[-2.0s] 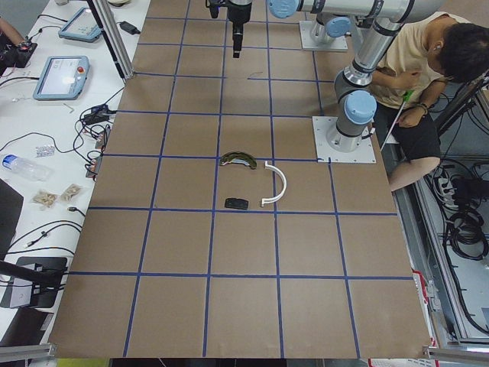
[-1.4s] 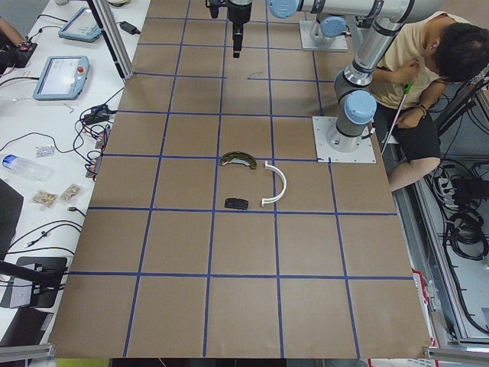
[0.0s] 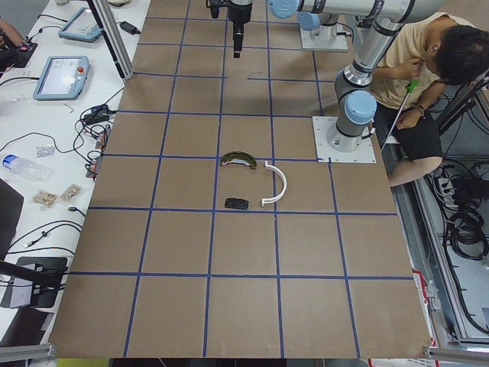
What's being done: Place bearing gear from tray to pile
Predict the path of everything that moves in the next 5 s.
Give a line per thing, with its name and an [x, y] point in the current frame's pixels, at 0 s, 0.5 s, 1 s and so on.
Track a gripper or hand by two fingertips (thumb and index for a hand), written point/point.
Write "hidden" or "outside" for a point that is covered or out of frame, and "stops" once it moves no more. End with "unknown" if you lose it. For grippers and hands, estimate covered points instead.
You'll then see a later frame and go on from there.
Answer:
hand on the left: [423, 61]/[419, 75] [423, 60]/[419, 74] [423, 59]/[419, 73] [422, 60]/[419, 73] [422, 62]/[418, 75] [422, 65]/[418, 77] [422, 68]/[417, 81] [421, 71]/[416, 85] [421, 74]/[416, 88] [421, 78]/[416, 92] [421, 83]/[416, 96]
robot's left gripper: [236, 59]/[236, 43] [236, 59]/[236, 43] [236, 58]/[236, 43] [236, 58]/[236, 43] [236, 59]/[236, 43] [236, 59]/[236, 43] [236, 59]/[236, 43] [236, 59]/[236, 43] [236, 59]/[236, 44] [233, 74]/[233, 59] [232, 108]/[232, 93]
robot's right gripper: outside outside outside outside outside outside outside [215, 23]/[215, 20] [229, 66]/[229, 63] [236, 86]/[235, 82] [226, 67]/[224, 58]

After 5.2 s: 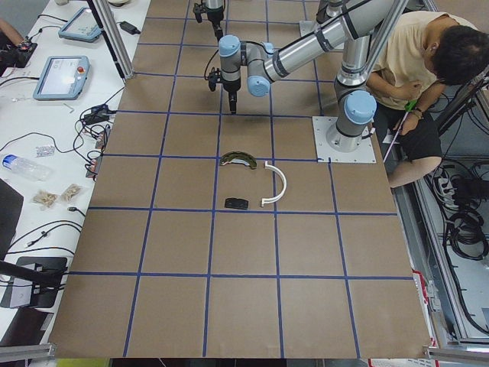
small black bearing gear: hidden hidden hidden hidden hidden hidden hidden [219, 128] [224, 141] [231, 160] [236, 176]
hand on the left: [421, 84]/[416, 97] [422, 82]/[418, 95] [424, 79]/[421, 93] [425, 77]/[422, 92] [424, 79]/[421, 94] [423, 81]/[420, 96] [424, 78]/[421, 93] [426, 73]/[423, 88] stops
robot's left gripper: [234, 114]/[234, 99] [235, 100]/[233, 87] [237, 93]/[234, 82] [234, 92]/[232, 80] [233, 92]/[231, 82] [231, 90]/[231, 86] [223, 92]/[223, 88] [222, 119]/[224, 114] [228, 157]/[231, 152] [232, 170]/[235, 164] [229, 174]/[236, 159]
robot's right gripper: [222, 50]/[219, 41] [220, 9]/[214, 1] outside outside outside outside outside outside outside [223, 11]/[221, 9] [227, 39]/[225, 36]

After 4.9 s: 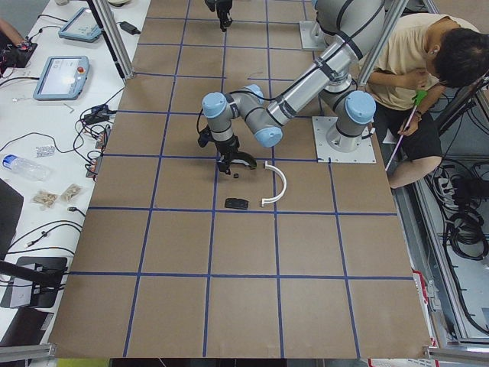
small black bearing gear: hidden hidden hidden hidden hidden hidden hidden hidden hidden [219, 129] [222, 157]
hand on the left: [426, 72]/[423, 86] [427, 74]/[423, 89] [426, 74]/[423, 89] [425, 74]/[422, 89] [424, 75]/[422, 91] [424, 78]/[421, 94] [422, 83]/[420, 98] [419, 94]/[415, 108] [415, 104]/[410, 118] [414, 108]/[409, 121] [421, 94]/[417, 107]
robot's left gripper: [230, 173]/[236, 161] [226, 168]/[234, 152] [224, 149]/[230, 133] [229, 132]/[231, 118] [232, 103]/[232, 90] [237, 93]/[236, 80] [237, 92]/[236, 81] [235, 89]/[235, 85] [223, 100]/[223, 96] [220, 134]/[222, 130] [226, 167]/[228, 162]
robot's right gripper: [225, 33]/[223, 30] [233, 63]/[232, 60] [238, 82]/[238, 79] [228, 69]/[226, 59] [222, 22]/[221, 11] outside outside stops

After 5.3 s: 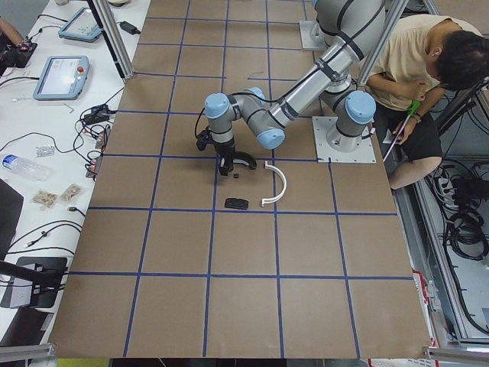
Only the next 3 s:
small black bearing gear: [224, 174] [228, 183] [234, 185] [238, 186] stops
robot's left gripper: [229, 174]/[231, 169] [233, 183]/[235, 177] [231, 187]/[235, 172] [223, 165]/[227, 148] [228, 93]/[227, 76] [238, 58]/[238, 42] [238, 58]/[239, 43]

